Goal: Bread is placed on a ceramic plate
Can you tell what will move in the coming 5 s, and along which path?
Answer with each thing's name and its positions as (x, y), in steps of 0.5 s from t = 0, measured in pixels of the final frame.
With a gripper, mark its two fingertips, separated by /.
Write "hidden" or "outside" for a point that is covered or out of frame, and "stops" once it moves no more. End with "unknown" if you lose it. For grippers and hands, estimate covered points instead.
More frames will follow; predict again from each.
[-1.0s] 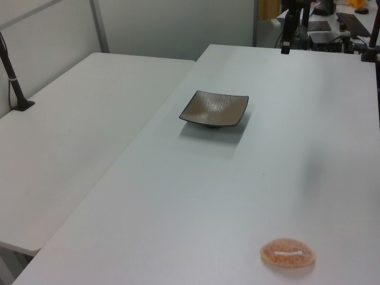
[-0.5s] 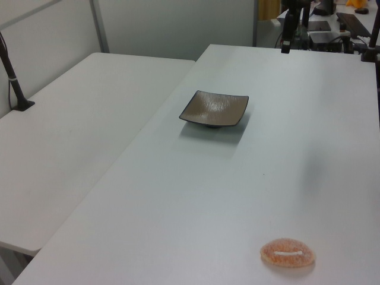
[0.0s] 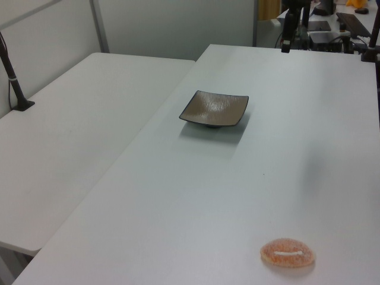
oval bread roll: (288, 253) (288, 253) (288, 253) (288, 253) (288, 253) (288, 253) (288, 253) (288, 253) (287, 253) (282, 235) (281, 182)
gripper: (290, 42)/(285, 52) (289, 45)/(285, 56) (283, 69)/(283, 82) (293, 104)/(296, 122) (291, 159)/(294, 183) (285, 198)/(288, 225) (289, 229)/(293, 258) (287, 242)/(290, 271) (287, 252)/(289, 269) (282, 248)/(283, 256) (280, 189)/(280, 195)

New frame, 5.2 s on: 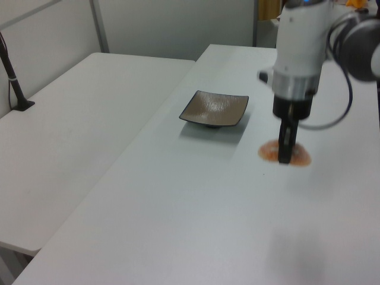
oval bread roll: (284, 153) (291, 91) (284, 69) (257, 72) (232, 81) (217, 96) (214, 108) stops
gripper: (285, 158)/(284, 163) (291, 97)/(291, 100) (285, 76)/(285, 79) (256, 80)/(255, 82) (231, 86)/(231, 90) (216, 99)/(216, 104) (214, 106)/(212, 115) (211, 101)/(208, 115) (219, 71)/(213, 83) (272, 28)/(259, 34) (313, 15)/(301, 21)

